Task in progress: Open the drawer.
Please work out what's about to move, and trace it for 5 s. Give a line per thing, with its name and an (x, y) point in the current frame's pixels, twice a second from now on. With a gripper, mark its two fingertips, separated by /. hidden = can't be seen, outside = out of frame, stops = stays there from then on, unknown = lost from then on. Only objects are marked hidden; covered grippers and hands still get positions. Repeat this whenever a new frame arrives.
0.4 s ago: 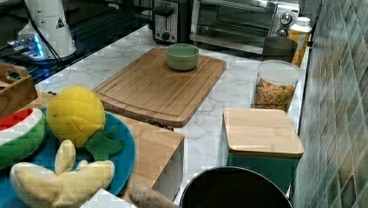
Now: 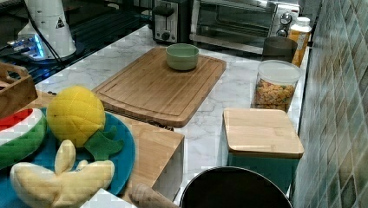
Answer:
wooden drawer with black handle: (77, 153) (77, 153) (77, 153) (77, 153) (77, 153) (77, 153) (77, 153) (77, 153) (77, 153) (79, 150) (92, 136)
black robot gripper: outside outside (169, 51)/(185, 45) (155, 61)/(173, 54) (132, 78)/(154, 70) (113, 93)/(139, 84) (114, 104)/(141, 95) (113, 114)/(142, 106) (103, 117)/(134, 119) (103, 115)/(134, 117) (117, 104)/(147, 107)

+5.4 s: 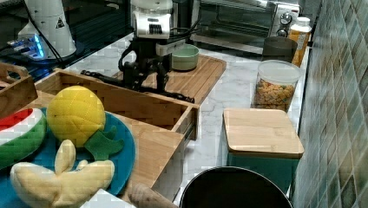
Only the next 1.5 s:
wooden drawer with black handle: (104, 122) (112, 115) (119, 108) (125, 102)
black robot gripper: (131, 94)/(160, 97) (140, 87)/(166, 89) (148, 79)/(171, 81) (155, 74)/(175, 75)

